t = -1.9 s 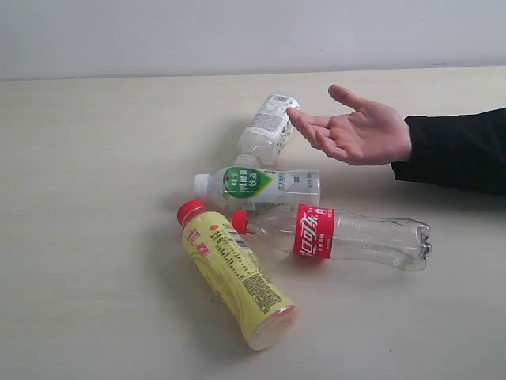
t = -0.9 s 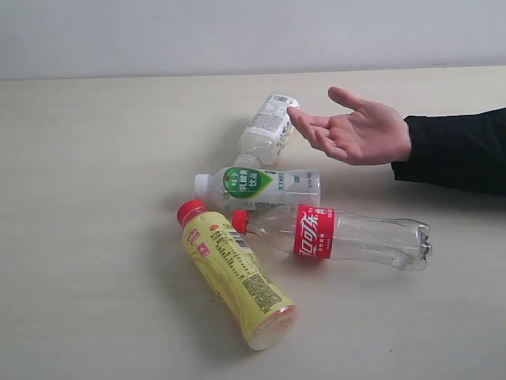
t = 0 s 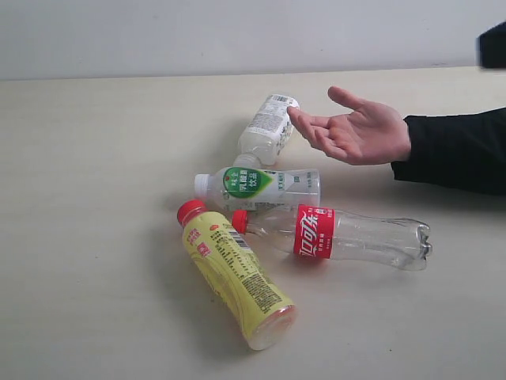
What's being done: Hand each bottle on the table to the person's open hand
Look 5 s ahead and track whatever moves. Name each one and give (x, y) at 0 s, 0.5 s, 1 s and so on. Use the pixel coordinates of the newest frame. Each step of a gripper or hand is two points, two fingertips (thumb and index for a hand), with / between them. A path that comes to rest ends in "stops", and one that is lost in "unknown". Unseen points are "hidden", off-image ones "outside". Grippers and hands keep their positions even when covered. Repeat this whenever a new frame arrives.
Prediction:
yellow bottle with red cap: (236, 275) (236, 275) (236, 275) (236, 275) (236, 275) (236, 275) (236, 275) (233, 274) (222, 266) (233, 211) (311, 112)
robot's right gripper: (472, 61)/(473, 61) (309, 236)/(312, 233) (224, 259)/(264, 225) (223, 268)/(268, 237) (202, 252)/(253, 211) (212, 296)/(261, 252) (221, 316)/(267, 272) (222, 310)/(261, 276) (222, 310)/(261, 276) (188, 248)/(240, 212) (270, 140)/(326, 104)

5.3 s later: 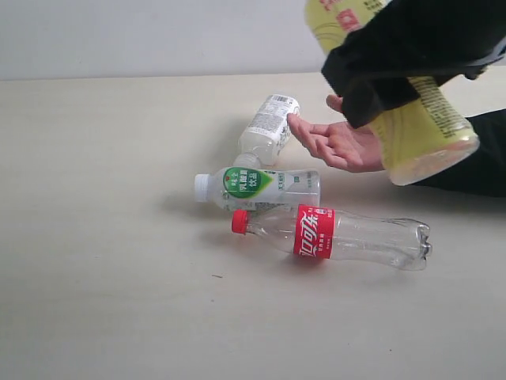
yellow bottle with red cap: (388, 75) (435, 73) (410, 101) (385, 125) (367, 131) (370, 135) (374, 140) (374, 145) (372, 147) (371, 147) (376, 144)
person's hand: (328, 99)/(289, 116) (329, 101)/(289, 120) (332, 109)/(292, 122) (335, 114)/(295, 122) (335, 106)/(299, 112) (337, 108)/(300, 113) (338, 109)/(301, 114) (338, 110)/(300, 117) (338, 111)/(300, 118) (339, 111)/(300, 118) (354, 104)/(321, 109)
robot's right gripper: (353, 118)/(411, 93) (394, 119)/(455, 99) (381, 171)/(433, 157) (350, 147)/(396, 138) (341, 156)/(384, 147) (349, 167)/(393, 158) (349, 168)/(393, 158) (346, 169)/(396, 158) (344, 169)/(398, 157) (339, 132)/(393, 122) (393, 81)/(444, 69)

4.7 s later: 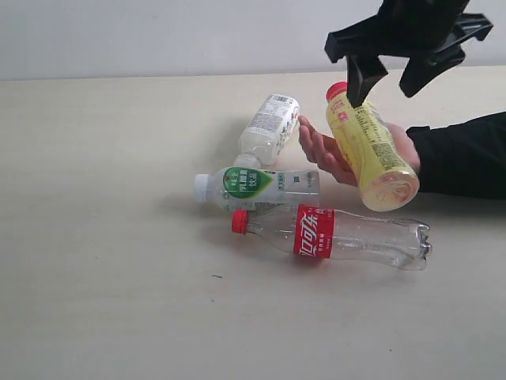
yellow bottle with red cap: (371, 147) (380, 141) (402, 127) (457, 81) hidden hidden hidden hidden hidden hidden hidden
person's hand: (340, 111)/(300, 118) (364, 100)/(335, 104) (397, 77)/(377, 83) (454, 22)/(436, 28) outside outside outside (476, 12)/(438, 14) (365, 64)/(318, 85) (329, 90)/(287, 117) (331, 87)/(287, 115)
robot's right gripper: (351, 104)/(402, 95) (436, 119)/(488, 101) outside outside outside outside outside outside outside outside (451, 228)/(460, 217)

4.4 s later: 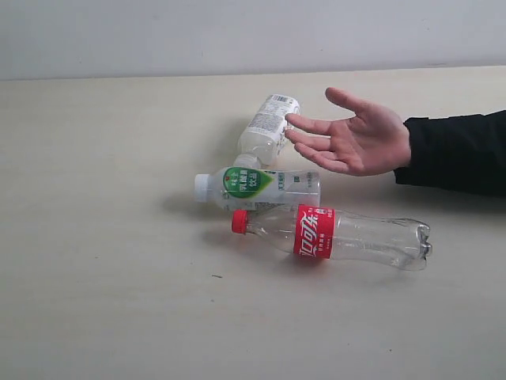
clear cola bottle with red label: (335, 237) (335, 237) (335, 237) (335, 237) (335, 237) (335, 237) (339, 245) (343, 255) (344, 256) (357, 183) (432, 27)
person's hand: (328, 91)/(287, 117) (330, 87)/(287, 115) (333, 84)/(287, 114) (334, 81)/(287, 112) (333, 82)/(287, 112) (332, 82)/(288, 111) (332, 83)/(288, 112) (331, 84)/(288, 113) (331, 86)/(288, 114) (331, 89)/(288, 118) (331, 93)/(289, 122)
robot's right gripper: outside (457, 215)/(461, 211) (384, 234)/(397, 201) (360, 241)/(371, 198) (366, 244)/(371, 202) (362, 250)/(364, 209) (362, 268)/(364, 223) (363, 277)/(365, 244) (377, 302)/(379, 273) (354, 257)/(362, 225) (390, 21)/(431, 0)

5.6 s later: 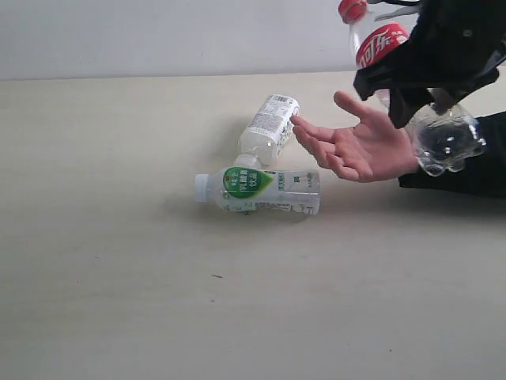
clear cola bottle with red label: (413, 90) (378, 124) (370, 130) (368, 132) (369, 137) (372, 133) (386, 114) (431, 82) hidden hidden hidden
person's hand: (337, 96)/(292, 119) (337, 98)/(296, 112) (338, 95)/(297, 108) (338, 93)/(300, 106) (341, 93)/(301, 105) (347, 88)/(305, 100) (366, 58)/(322, 75) (408, 11)/(371, 26) outside outside outside
robot's right gripper: (392, 124)/(432, 112) (362, 156)/(397, 145) (356, 161)/(390, 150) (352, 163)/(386, 153) (341, 166)/(397, 150) (384, 96)/(423, 84) outside outside outside outside outside

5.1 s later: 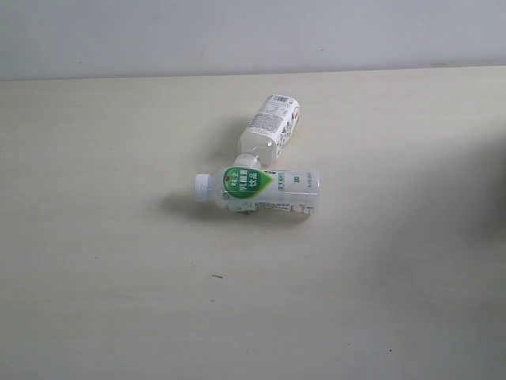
person's hand: outside outside outside outside outside (459, 16)/(410, 25) (376, 55)/(326, 80) (340, 74)/(289, 105) (338, 77)/(288, 108) (337, 79)/(287, 109) (336, 81)/(287, 109)

